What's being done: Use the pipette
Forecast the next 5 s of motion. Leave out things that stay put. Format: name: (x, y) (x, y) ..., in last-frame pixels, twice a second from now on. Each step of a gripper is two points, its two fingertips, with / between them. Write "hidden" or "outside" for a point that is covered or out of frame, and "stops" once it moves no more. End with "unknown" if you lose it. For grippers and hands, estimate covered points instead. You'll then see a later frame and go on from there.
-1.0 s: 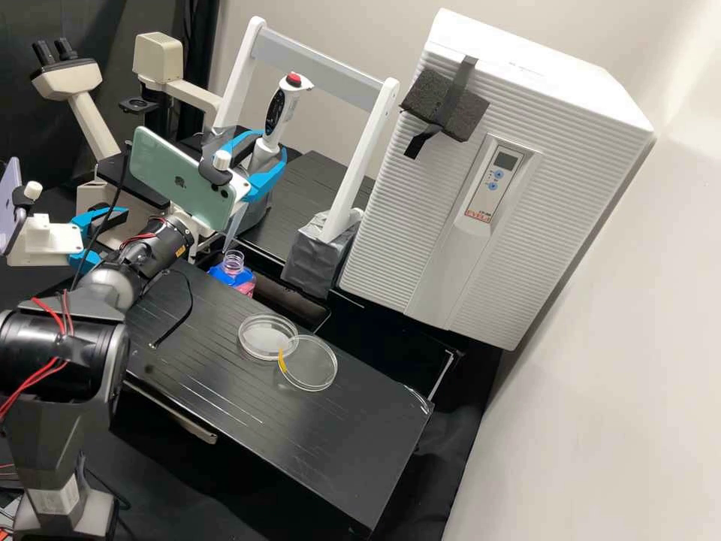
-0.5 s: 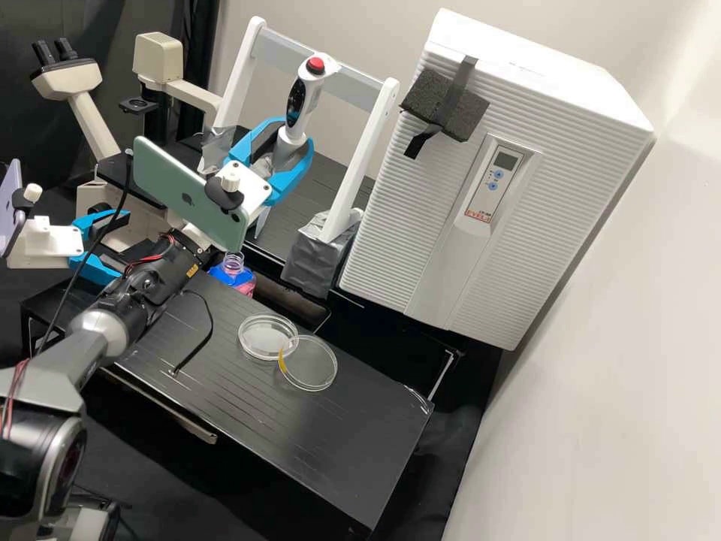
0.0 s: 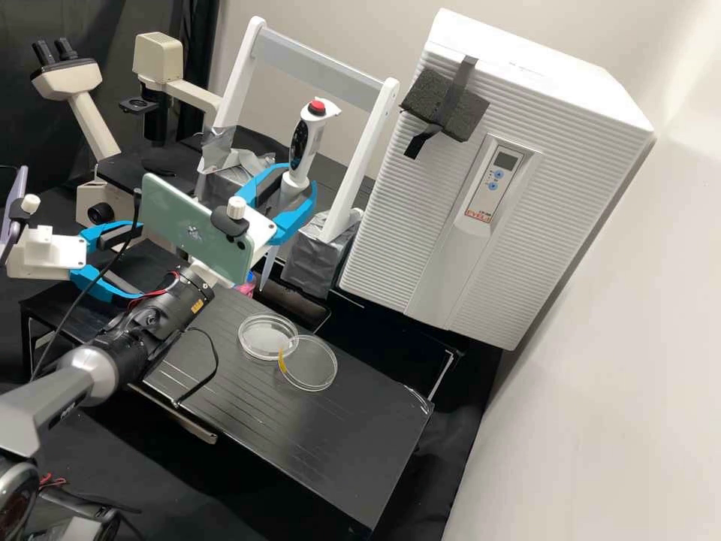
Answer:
white pipette with red button: (294, 184) (311, 204) (305, 214) (304, 215) (284, 154) (267, 76) (274, 80) (282, 102) (285, 113) (287, 120) (288, 125)
robot's left gripper: (127, 297)/(129, 227) (123, 316)/(138, 240) (122, 319)/(139, 242) (121, 321)/(139, 243) (122, 260)/(111, 197) (110, 215)/(79, 162) (100, 190)/(60, 134) (99, 187)/(58, 131) (73, 132)/(31, 75) (83, 140)/(44, 81) (85, 144)/(47, 85)
robot's right gripper: (312, 191)/(280, 169) (328, 213)/(296, 188) (324, 221)/(292, 197) (322, 220)/(290, 197) (296, 136)/(259, 117) (289, 86)/(253, 72) (300, 84)/(267, 70) (308, 105)/(277, 92) (310, 107)/(279, 94) (314, 119)/(283, 105) (316, 121)/(286, 108)

